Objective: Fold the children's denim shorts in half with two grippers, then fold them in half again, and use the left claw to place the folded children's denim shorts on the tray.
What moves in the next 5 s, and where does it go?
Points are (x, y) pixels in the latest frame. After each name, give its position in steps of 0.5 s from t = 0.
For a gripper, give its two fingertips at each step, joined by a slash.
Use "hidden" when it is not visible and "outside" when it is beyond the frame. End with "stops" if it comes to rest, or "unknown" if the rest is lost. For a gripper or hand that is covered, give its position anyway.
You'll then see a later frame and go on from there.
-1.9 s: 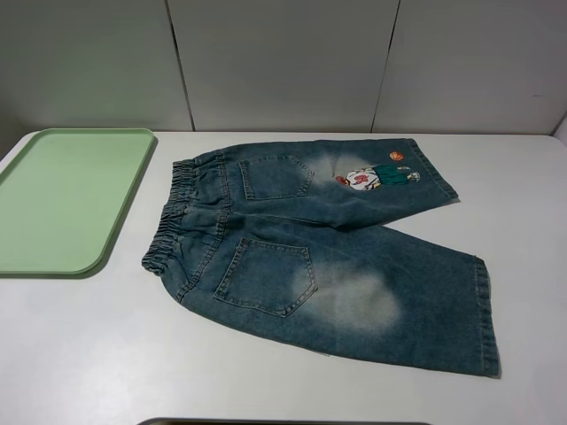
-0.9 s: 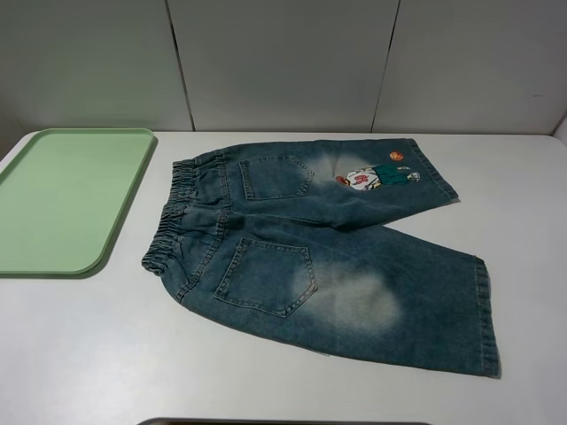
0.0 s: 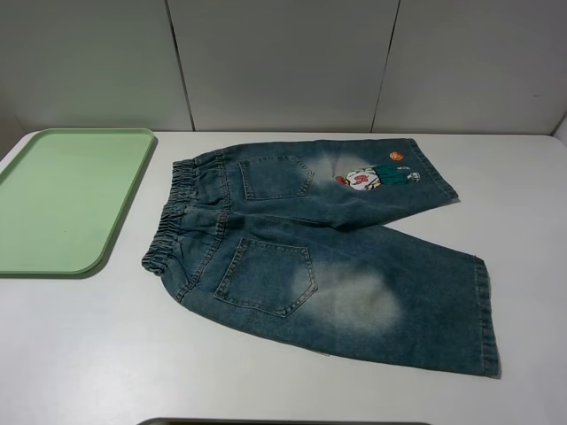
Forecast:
left gripper: outside outside outside outside (86, 164)/(92, 254) (134, 193)/(131, 267) (163, 224)/(156, 281) (174, 233)/(167, 285) (179, 232)/(172, 281) (181, 231)/(175, 279) (178, 235)/(171, 283)
right gripper: outside outside outside (524, 281)/(565, 261) (486, 299)/(523, 255) (465, 320)/(481, 274) (458, 357)/(470, 311) (463, 381)/(472, 331) (457, 387)/(464, 340) (467, 365)/(465, 342) (476, 354)/(471, 344)

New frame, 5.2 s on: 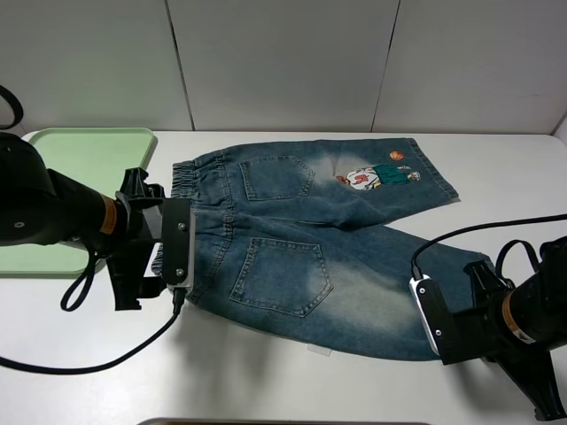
blue denim shorts: (325, 250) (325, 250) (326, 248) (326, 247) (326, 247) (327, 246) (327, 246) (322, 237) (313, 215) (304, 201) (284, 186)
left gripper: (175, 237)/(168, 285) (174, 267)/(170, 308) (180, 258)/(176, 293) (187, 250)/(181, 278) (189, 250)/(185, 270) (191, 253)/(188, 265) (196, 255)/(195, 264) (190, 251)/(192, 259) (165, 207)/(167, 214) (136, 193)/(137, 201) (115, 181)/(115, 189)
right gripper: (478, 353)/(475, 345) (480, 352)/(477, 344) (478, 352)/(475, 344) (476, 351)/(473, 343) (475, 350)/(472, 342) (475, 350)/(471, 342) (475, 343)/(471, 335) (473, 297)/(473, 289) (463, 246)/(462, 239) (419, 223)/(414, 218) (398, 168)/(393, 164)

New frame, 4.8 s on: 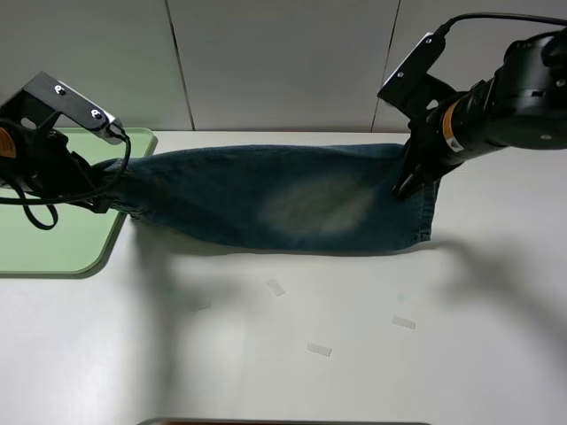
blue denim shorts: (285, 197) (284, 175) (280, 179) (279, 188) (278, 192) stops
left gripper: (112, 186)/(112, 195) (119, 175)/(119, 184) (123, 172)/(123, 180) (122, 152)/(122, 171) (114, 115)/(113, 143) (73, 18)/(67, 58) outside outside outside outside outside
right gripper: (400, 197)/(395, 192) (396, 138)/(391, 133) (392, 144)/(387, 139) (399, 123)/(387, 110) (405, 98)/(389, 80) (417, 58)/(400, 37) outside outside outside outside (427, 40)/(408, 35)

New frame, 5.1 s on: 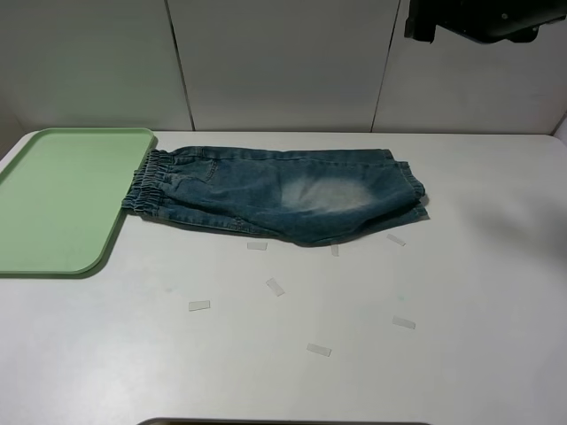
blue denim shorts: (278, 192) (278, 192) (278, 192) (278, 192) (278, 192) (278, 192) (283, 193) (309, 192) (348, 189) (308, 188) (298, 183)
right gripper: (427, 40)/(408, 35) (407, 68)/(389, 67) (384, 100)/(368, 103) (413, 155)/(367, 155) (423, 176)/(377, 177) (408, 181)/(359, 181) (400, 184)/(379, 185) (408, 174)/(401, 175) (424, 154)/(417, 154) (319, 151)/(312, 152) (274, 139)/(266, 139)

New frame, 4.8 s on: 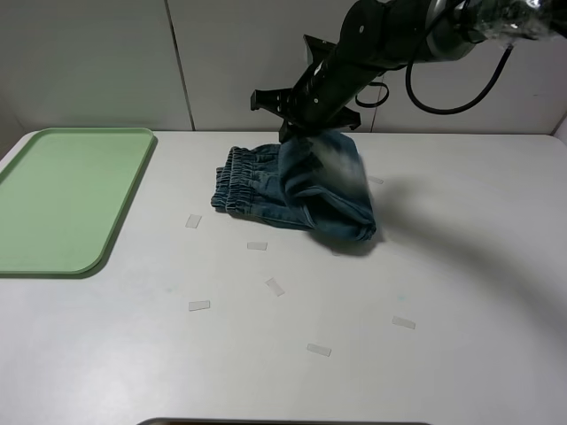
right gripper: (288, 141)/(281, 141) (253, 136)/(245, 136) (234, 138)/(220, 138) (276, 133)/(257, 133) (411, 129)/(381, 123) (514, 135)/(469, 118) outside outside outside outside outside

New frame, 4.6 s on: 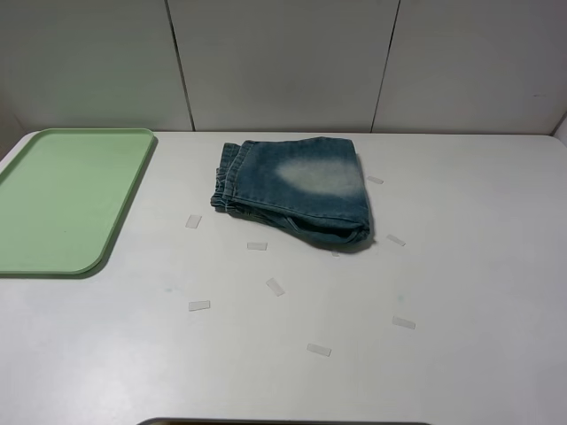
left gripper: outside outside outside outside outside outside (186, 142)/(154, 161) (202, 131)/(172, 153) (217, 134)/(188, 156) (232, 159)/(201, 178) (235, 171)/(204, 188)

